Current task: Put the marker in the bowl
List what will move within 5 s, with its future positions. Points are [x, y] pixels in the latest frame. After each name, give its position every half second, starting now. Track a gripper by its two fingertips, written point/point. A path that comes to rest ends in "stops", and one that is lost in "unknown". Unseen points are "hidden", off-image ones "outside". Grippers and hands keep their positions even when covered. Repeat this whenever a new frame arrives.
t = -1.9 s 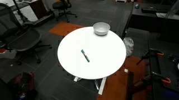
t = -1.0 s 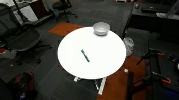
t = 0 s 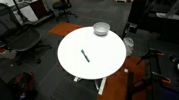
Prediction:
gripper: [141, 20]/[132, 32] [123, 31]/[109, 42] [109, 42]/[94, 50] [101, 45]/[87, 52] [94, 46]/[82, 52] [92, 48]/[81, 53] [91, 48]/[80, 53] [91, 49]/[80, 53] [91, 52]/[80, 56] [89, 53]/[79, 57] [88, 54]/[79, 58]

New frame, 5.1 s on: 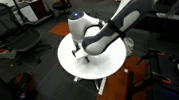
teal-capped marker: [85, 56] [83, 57] [85, 51] [91, 40] [96, 32] [100, 28] [103, 24] [104, 22] [101, 23] [101, 27] [101, 30]
gripper: [87, 55]/[80, 57] [83, 56]/[81, 56] [86, 51]/[84, 51] [91, 39]/[90, 39] [98, 27]/[96, 28] [102, 25]/[100, 25] [105, 23]/[103, 24] [104, 20]/[102, 21] [102, 23]/[100, 23] [101, 25]/[98, 26] [103, 23]/[95, 24]

